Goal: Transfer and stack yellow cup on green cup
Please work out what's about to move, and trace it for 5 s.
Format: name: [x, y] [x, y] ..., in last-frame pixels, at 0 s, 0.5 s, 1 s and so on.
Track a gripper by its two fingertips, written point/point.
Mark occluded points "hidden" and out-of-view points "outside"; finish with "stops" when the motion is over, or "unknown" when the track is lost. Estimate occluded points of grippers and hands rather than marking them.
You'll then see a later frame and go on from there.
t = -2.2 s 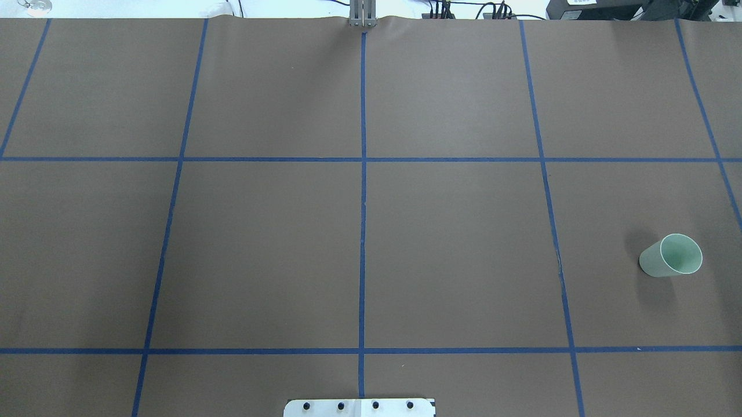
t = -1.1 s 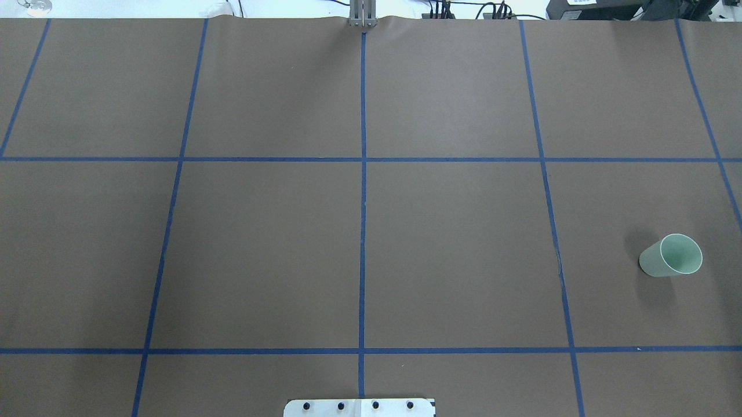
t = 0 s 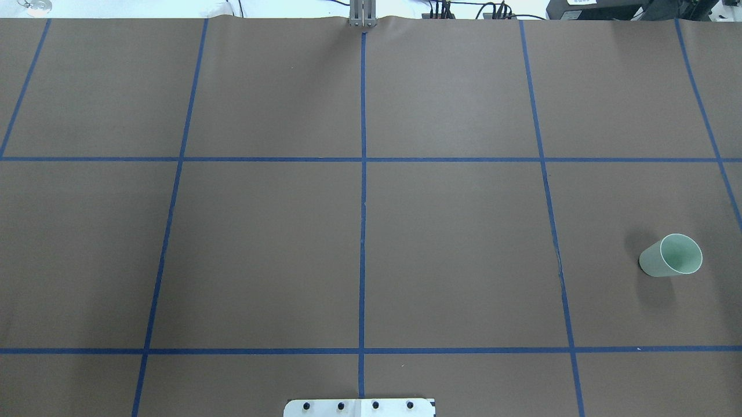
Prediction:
yellow cup: hidden hidden hidden hidden hidden hidden hidden hidden hidden [292, 61] [343, 115]
robot's left gripper: outside outside outside outside outside outside outside outside outside [212, 9]/[246, 28] [339, 100]/[366, 127]

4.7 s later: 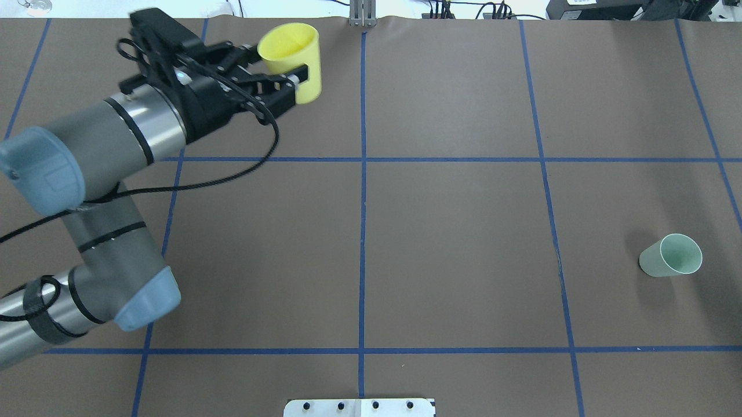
yellow cup: [292, 61] [370, 144] [384, 158] [382, 156] [358, 137] [348, 137] [348, 139] [351, 136] stops
robot's left gripper: [275, 46]/[306, 68] [355, 124]/[380, 154] [376, 149]/[392, 192] [366, 130]/[383, 173] [340, 113]/[358, 147] [334, 116]/[351, 149] stops
robot's right gripper: outside [736, 81]/outside [619, 36]/[656, 39] [523, 30]/[568, 43] [449, 33]/[499, 50] [388, 49]/[444, 66] [366, 74]/[421, 82] [359, 103]/[411, 106] [358, 120]/[407, 121] [365, 130]/[409, 129] [364, 138]/[404, 136]

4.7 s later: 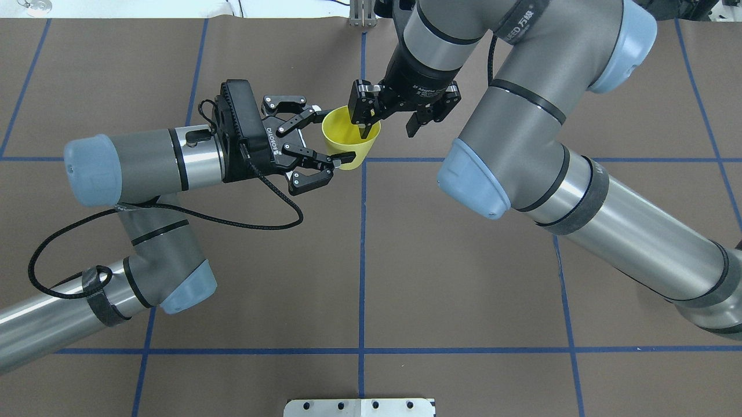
yellow cup: [350, 137] [356, 137] [362, 138] [369, 141] [419, 113] [470, 84] [520, 64] [559, 60] [589, 71] [664, 142] [709, 207]
robot's left gripper: [338, 114]/[352, 151] [338, 114]/[352, 151] [341, 117]/[352, 148] [330, 107]/[349, 158] [325, 100]/[344, 150] [281, 86]/[307, 125] [172, 96]/[207, 122] [14, 80]/[60, 92] outside outside outside
robot's right gripper: [365, 133]/[408, 131] [364, 141]/[401, 139] [378, 139]/[384, 138] [389, 138]/[391, 138] [420, 125]/[422, 125] [483, 83]/[486, 84] [545, 60]/[548, 60] [582, 60]/[585, 60] [612, 70]/[615, 70] [687, 139]/[689, 138] [735, 207]/[737, 207]

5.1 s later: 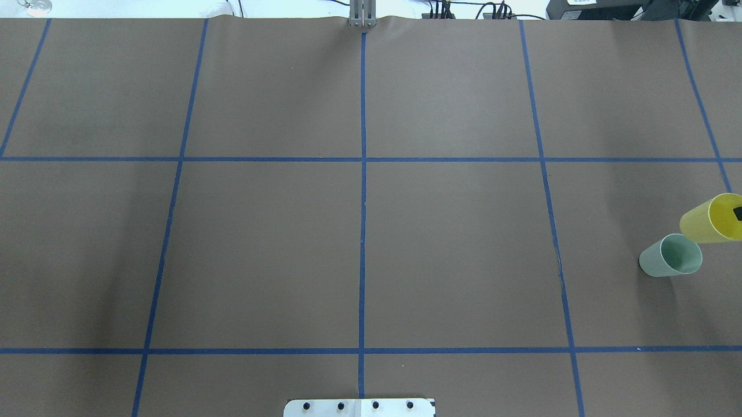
yellow cup: [716, 218] [712, 229] [709, 232] [703, 238] [696, 244] [690, 248] [683, 251] stops
robot's right gripper: [738, 213]/[740, 213] [735, 228]/[737, 228] [731, 231]/[732, 231] [720, 239]/[722, 239] [716, 241]/[718, 241] [717, 241]/[719, 241] [711, 243]/[728, 239] [707, 243]/outside outside outside outside

